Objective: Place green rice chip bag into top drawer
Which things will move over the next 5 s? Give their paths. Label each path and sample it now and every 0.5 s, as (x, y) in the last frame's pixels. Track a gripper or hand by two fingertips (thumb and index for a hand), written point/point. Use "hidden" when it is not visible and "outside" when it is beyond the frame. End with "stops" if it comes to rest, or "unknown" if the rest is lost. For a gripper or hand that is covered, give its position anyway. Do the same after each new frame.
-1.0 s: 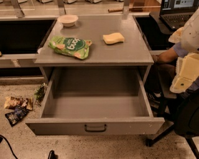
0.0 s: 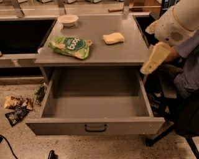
robot gripper with yellow fingers: (144, 72)/(147, 31) (128, 66)/(134, 28) (123, 61)/(127, 25) (108, 52)/(115, 22) (95, 49)/(104, 23) (86, 49)/(96, 23) (78, 48)/(89, 24) (70, 48)/(82, 25) (64, 50)/(76, 29) (62, 53)/(74, 33) (60, 54)/(71, 36)
human hand: outside (164, 66)/(157, 68) (167, 63)/(161, 67) (168, 63)/(162, 67) (167, 63)/(161, 67) outside outside outside outside outside outside

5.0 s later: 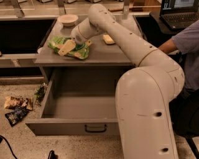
green rice chip bag: (70, 47) (69, 47) (71, 45) (77, 38) (78, 38) (77, 41) (75, 54) (72, 66) (72, 67) (82, 81) (93, 97)
robot gripper with yellow fingers: (60, 54)/(71, 36) (62, 53)/(69, 41) (67, 47)/(69, 41) (73, 40)/(76, 34) (74, 40)/(76, 34) (73, 44)/(75, 37) (70, 56)/(72, 49) (67, 69)/(70, 61) (67, 70)/(69, 62) (77, 83)/(79, 76) (87, 98)/(89, 91)

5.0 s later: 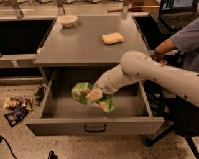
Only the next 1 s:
green rice chip bag: (93, 97) (103, 101) (110, 99)
robot gripper with yellow fingers: (87, 98)/(89, 91) (96, 101)/(99, 95) (104, 99)/(106, 93)

